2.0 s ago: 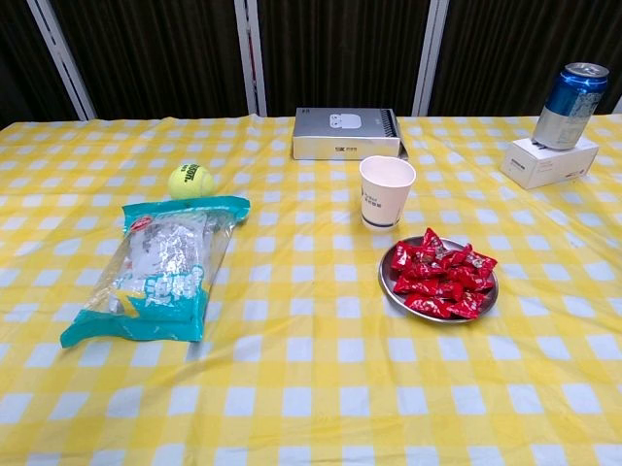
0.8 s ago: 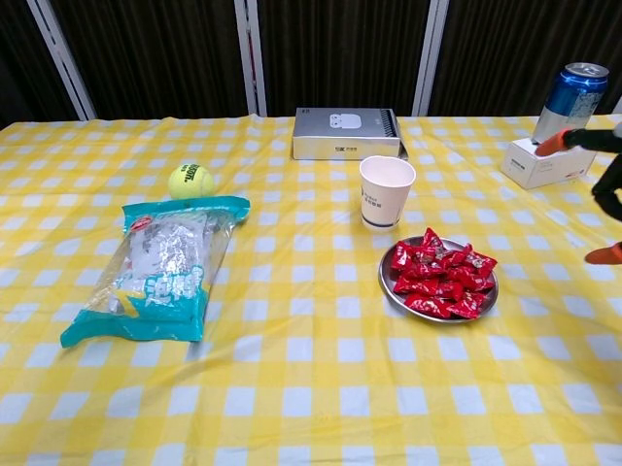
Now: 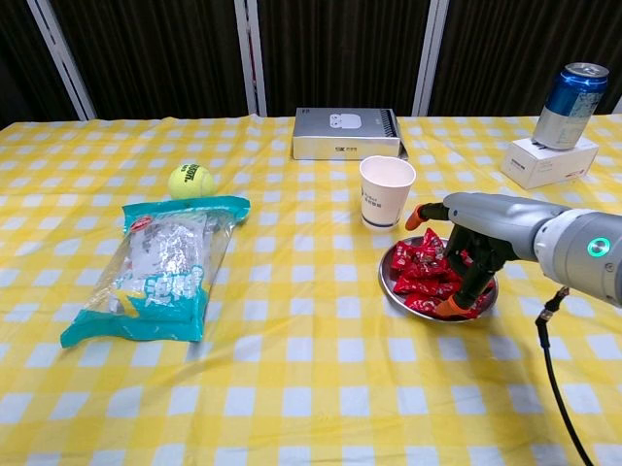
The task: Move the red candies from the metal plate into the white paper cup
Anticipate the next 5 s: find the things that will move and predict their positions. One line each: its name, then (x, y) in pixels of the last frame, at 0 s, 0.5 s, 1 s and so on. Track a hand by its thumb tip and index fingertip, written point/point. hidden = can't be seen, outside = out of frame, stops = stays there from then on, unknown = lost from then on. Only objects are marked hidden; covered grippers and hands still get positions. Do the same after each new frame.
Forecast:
red wrapped candy: (418, 285) (418, 285) (415, 282) (414, 255) (416, 198) (398, 143) (390, 133) (382, 143) hidden hidden hidden
red wrapped candy: (444, 289) (444, 289) (440, 283) (438, 254) (438, 191) (419, 136) (407, 127) (397, 135) hidden hidden hidden
red wrapped candy: (423, 270) (423, 270) (408, 268) (398, 266) stops
red wrapped candy: (428, 306) (428, 306) (428, 298) (419, 279) (414, 287) stops
red wrapped candy: (461, 277) (459, 277) (455, 280) (454, 287) stops
five-fingered robot hand: (435, 311)/(407, 227) (442, 308)/(420, 242) (439, 305)/(436, 270) (427, 271)/(431, 253) (425, 211)/(431, 190) (407, 156)/(415, 139) (398, 146)/(405, 131) (390, 155)/(396, 139) (392, 162)/(391, 142) (398, 159)/(390, 133) (437, 213)/(418, 168)

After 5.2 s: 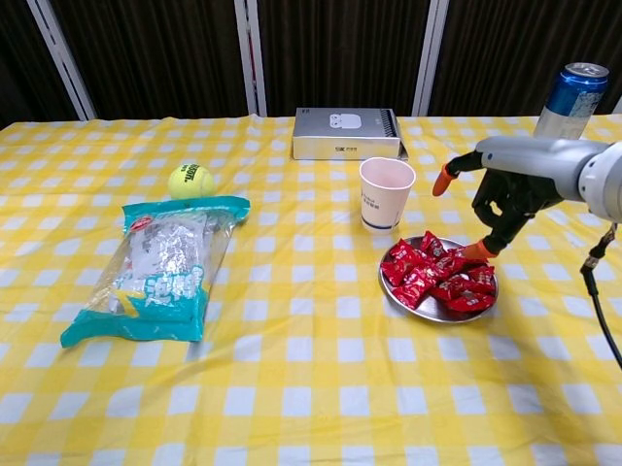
red wrapped candy: (406, 254) (406, 254) (406, 254) (414, 260) (423, 265) (429, 247) (429, 185) (399, 150) (385, 180) (380, 186) (380, 189)
red wrapped candy: (446, 265) (446, 265) (446, 265) hidden hidden (456, 274) stops
red wrapped candy: (452, 287) (452, 287) (452, 287) (457, 294) (462, 300) stops
five-fingered robot hand: (463, 252)/(435, 194) (443, 291)/(416, 228) (429, 297)/(402, 232) (426, 293)/(409, 253) (423, 281)/(416, 266) (414, 242)/(416, 237) (414, 179)/(416, 173) (386, 145)/(388, 139) (369, 172)/(369, 168) (366, 173)/(358, 136) (389, 183)/(375, 140)

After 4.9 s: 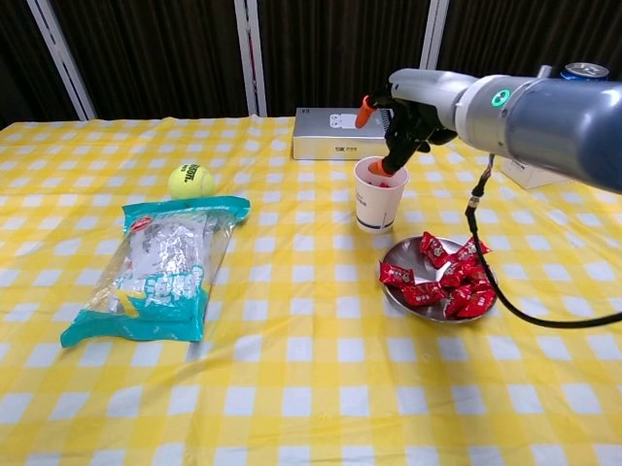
red wrapped candy: (396, 275) (396, 275) (396, 275) (396, 275) (396, 275) (393, 276) (381, 276) stops
red wrapped candy: (423, 293) (423, 293) (423, 293) (421, 292) (419, 292) (409, 290) (393, 290) (397, 300) stops
red wrapped candy: (433, 249) (433, 249) (433, 249) (433, 249) (432, 250) (424, 253) (413, 254) stops
red wrapped candy: (470, 251) (470, 251) (470, 251) (470, 251) (467, 253) (453, 258) (428, 262) stops
red wrapped candy: (456, 274) (456, 274) (456, 274) (454, 273) (447, 274) (430, 275) (405, 269) stops
red wrapped candy: (458, 300) (458, 300) (458, 300) (455, 300) (451, 300) (436, 298) (413, 301) (430, 304) stops
red wrapped candy: (481, 280) (481, 280) (481, 280) (479, 280) (472, 279) (451, 273) (410, 262) (396, 227) (388, 158) (375, 155) (365, 168)
red wrapped candy: (476, 304) (476, 304) (476, 304) (475, 306) (470, 304) (454, 297) (424, 278) (419, 239) (411, 171) (396, 167) (384, 178)
five-fingered robot hand: (369, 167)/(358, 126) (466, 245)/(446, 196) (466, 292)/(443, 238) (467, 307)/(448, 252) (466, 307)/(448, 258) (452, 298)/(440, 264) (424, 277)/(420, 261) (418, 237)/(415, 223) (410, 168)/(407, 154) (395, 164)/(392, 151) (384, 169)/(380, 156)

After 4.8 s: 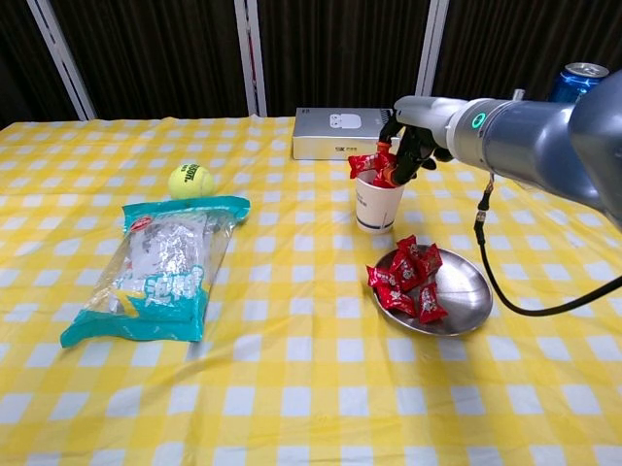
round metal plate: (432, 290) (432, 290) (432, 290) (432, 290) (432, 290) (432, 290) (432, 290) (432, 290) (435, 298) (437, 306) (437, 306)
red wrapped candy: (383, 279) (383, 279) (383, 279) (383, 279) (383, 279) (383, 280) (386, 287) stops
red wrapped candy: (397, 300) (397, 300) (397, 300) (397, 300) (397, 300) (398, 302) (405, 309) (409, 313) (408, 318) (403, 321) (403, 321)
red wrapped candy: (410, 253) (410, 253) (410, 253) (410, 253) (410, 255) (410, 253) (411, 252) (412, 254) (419, 264) (431, 273) (431, 273)
red wrapped candy: (428, 262) (428, 262) (428, 262) (428, 262) (428, 262) (428, 262) (429, 261) (436, 263) (456, 272) (469, 287) (469, 287)
red wrapped candy: (404, 271) (404, 271) (404, 271) (404, 271) (404, 271) (406, 273) (417, 286) (424, 294) (430, 303) (431, 311) (423, 308)
red wrapped candy: (430, 304) (430, 304) (430, 304) (430, 304) (430, 304) (431, 305) (440, 313) (447, 315) (453, 309) (452, 302) (432, 270)
five-fingered robot hand: (384, 173)/(382, 160) (384, 164)/(376, 150) (392, 164)/(380, 139) (433, 263)/(413, 213) (435, 299)/(409, 243) (426, 299)/(400, 249) (428, 308)/(407, 268) (438, 317)/(417, 277) (451, 322)/(433, 288) (448, 319)/(442, 296) (431, 281)/(428, 260)

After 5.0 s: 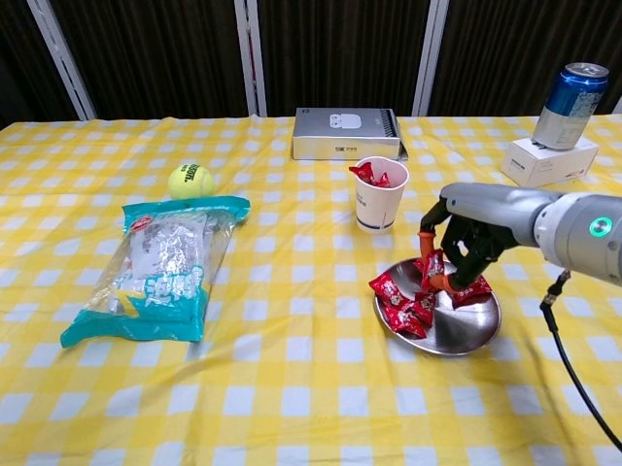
red wrapped candy: (423, 308) (423, 308) (423, 308) (423, 308) (423, 308) (423, 308) (423, 308) (429, 314) (426, 300) (412, 195) (393, 158)
red wrapped candy: (432, 270) (400, 175) (387, 169) (389, 175) stops
five-fingered robot hand: (431, 281)/(428, 260) (398, 184)/(398, 166) (384, 175)/(382, 161) (395, 184)/(383, 156) (443, 246)/(423, 210) (440, 308)/(413, 259) (436, 328)/(413, 281) (429, 328)/(422, 300) (422, 310)/(420, 293) (407, 205)/(407, 189) (386, 165)/(389, 151)

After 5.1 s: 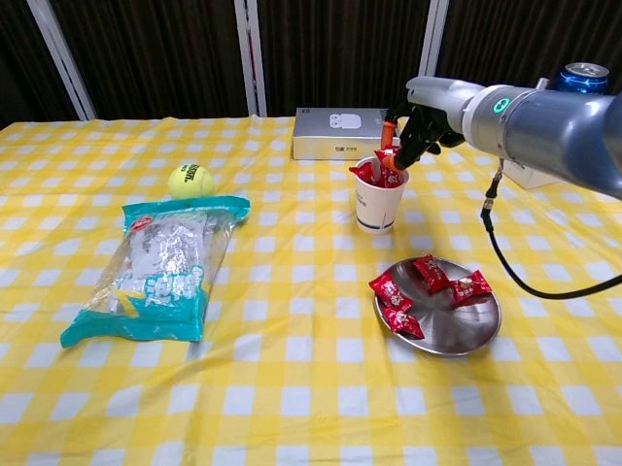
red wrapped candy: (401, 321) (401, 321) (401, 321) (401, 321) (401, 321) (401, 321) (406, 326) (410, 329) (410, 321) (403, 203) (398, 145)
red wrapped candy: (390, 155) (382, 163) stops
five-fingered robot hand: (382, 161)/(385, 149) (379, 177)/(372, 155) (388, 181)/(374, 142) (404, 236)/(384, 192) (406, 309)/(386, 270) (412, 332)/(395, 303) (415, 339)/(404, 316) (417, 327)/(407, 321) (418, 316)/(409, 316) (411, 199)/(403, 196) (404, 140)/(398, 137)

